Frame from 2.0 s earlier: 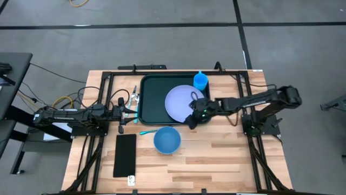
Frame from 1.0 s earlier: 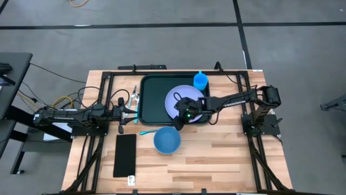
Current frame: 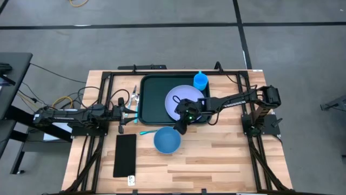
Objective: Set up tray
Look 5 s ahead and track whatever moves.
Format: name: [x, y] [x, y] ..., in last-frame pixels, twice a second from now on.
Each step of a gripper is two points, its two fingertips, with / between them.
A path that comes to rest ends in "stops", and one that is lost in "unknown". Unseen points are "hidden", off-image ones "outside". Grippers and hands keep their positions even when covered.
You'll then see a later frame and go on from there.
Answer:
blue bowl: [167, 140] [167, 140] [167, 140] [169, 142] [171, 143] [172, 136] [173, 123] [175, 110] [182, 100] [186, 101] [186, 101]
robot's right gripper: [174, 129]/[176, 125] [175, 131]/[178, 126] [176, 133]/[178, 129] [177, 134]/[179, 129] [177, 136]/[179, 132] [174, 135]/[174, 135] [174, 123]/[175, 123] [182, 99]/[182, 99] [189, 92]/[189, 92] [191, 92]/[191, 92] [194, 94]/[194, 94]

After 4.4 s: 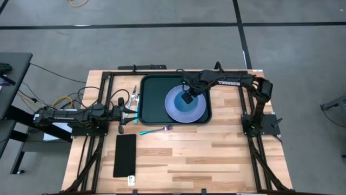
robot's left gripper: [138, 113]/[138, 117] [138, 113]/[138, 117] [138, 113]/[138, 117] [138, 113]/[138, 117] [138, 113]/[138, 117] [138, 113]/[138, 117] [138, 113]/[138, 117] [138, 113]/[138, 117] [134, 100]/[136, 104] [137, 106]/[137, 109] [137, 110]/[138, 113]
robot's right gripper: [194, 93]/[194, 93] [192, 92]/[192, 92] [192, 91]/[192, 91] [192, 95]/[192, 95] [190, 97]/[194, 94] [193, 89]/[198, 85] [205, 108]/[208, 102] [204, 122]/[207, 116] [196, 126]/[200, 121] [194, 128]/[196, 123] [193, 128]/[195, 123]

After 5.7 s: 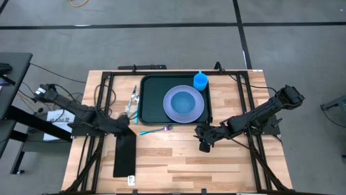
black napkin with white tag: [125, 155] [125, 155] [125, 155] [125, 155] [125, 156] [125, 156] [125, 155] [126, 147] [127, 142] [127, 143] [131, 141]
robot's left gripper: [136, 135]/[136, 139] [129, 158]/[129, 161] [125, 168]/[125, 172] [128, 165]/[128, 171] [126, 168]/[126, 176] [122, 173]/[121, 181] [122, 171]/[122, 178] [125, 160]/[125, 168] [124, 153]/[124, 160] [125, 158]/[125, 159] [129, 162]/[129, 162]

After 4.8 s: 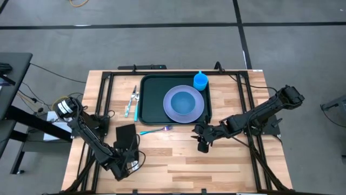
black napkin with white tag: [127, 144] [138, 137] [147, 128] [152, 103] [151, 82] [150, 83] [150, 94] [153, 98] stops
robot's left gripper: [126, 160]/[126, 161] [133, 151]/[133, 151] [140, 125]/[140, 125] [142, 92]/[142, 92] [143, 68]/[143, 68] [148, 76]/[148, 76] [148, 96]/[148, 96] [153, 108]/[153, 108] [151, 108]/[151, 109] [151, 108]/[151, 112] [150, 99]/[150, 104]

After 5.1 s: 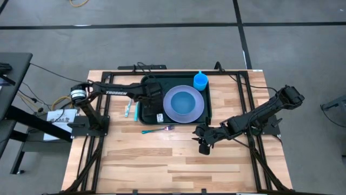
robot's left gripper: [151, 98]/[151, 103] [141, 100]/[142, 105] [142, 98]/[144, 103] [138, 100]/[140, 104] [149, 119]/[149, 124] [152, 124]/[152, 129] [157, 126]/[157, 131] [160, 125]/[160, 130] stops

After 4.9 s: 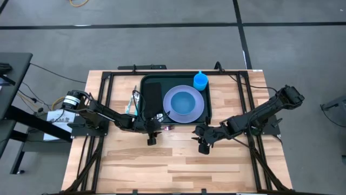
iridescent fork: [158, 130] [158, 130] [158, 130] [159, 130] [160, 130] [161, 130] [155, 125] [147, 109] [146, 97] stops
robot's left gripper: [161, 127]/[162, 132] [162, 126]/[162, 131] [162, 127]/[162, 132] [161, 131]/[162, 131] [163, 131]/[163, 131] [166, 130]/[166, 130] [161, 126]/[161, 126] [153, 105]/[153, 105] [150, 89]/[150, 89] stops

